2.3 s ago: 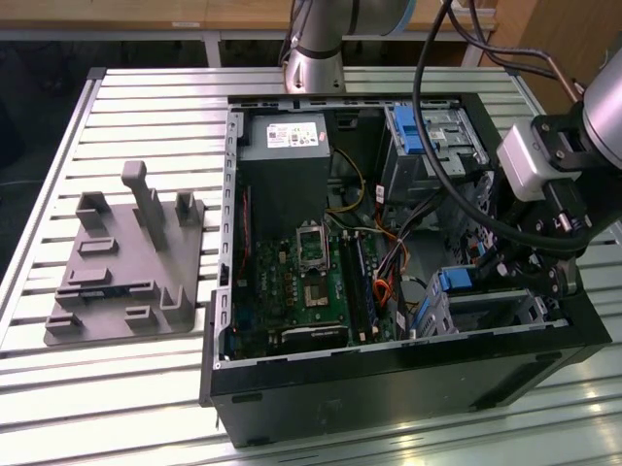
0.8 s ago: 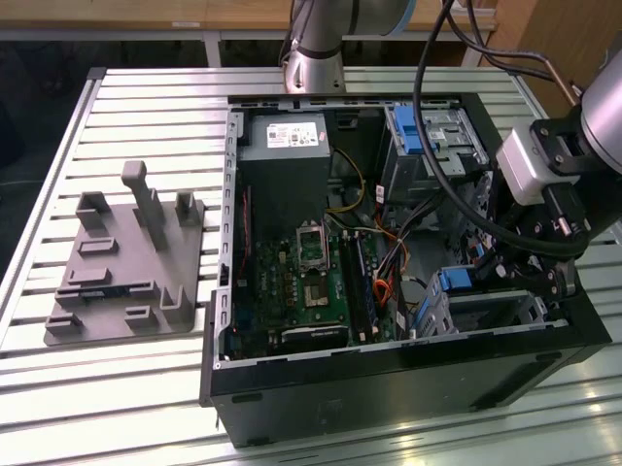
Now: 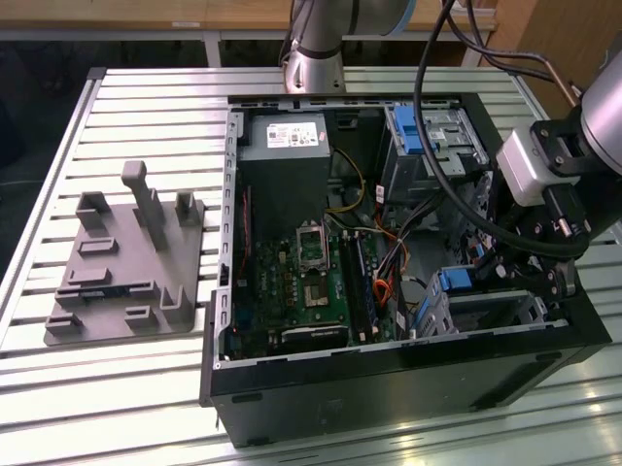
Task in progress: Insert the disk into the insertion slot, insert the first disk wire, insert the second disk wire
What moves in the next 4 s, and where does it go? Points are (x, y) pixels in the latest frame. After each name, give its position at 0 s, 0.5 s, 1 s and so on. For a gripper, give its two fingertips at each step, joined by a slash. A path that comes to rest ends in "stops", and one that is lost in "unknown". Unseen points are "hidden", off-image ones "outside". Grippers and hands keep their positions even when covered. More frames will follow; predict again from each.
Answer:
gripper: (492, 245)/(494, 248) (490, 242)/(496, 252) (487, 235)/(501, 256) (491, 225)/(505, 247) (498, 210)/(513, 233) (506, 195)/(522, 218) (515, 179)/(529, 199) (527, 174)/(530, 177) (528, 175)/(529, 175)

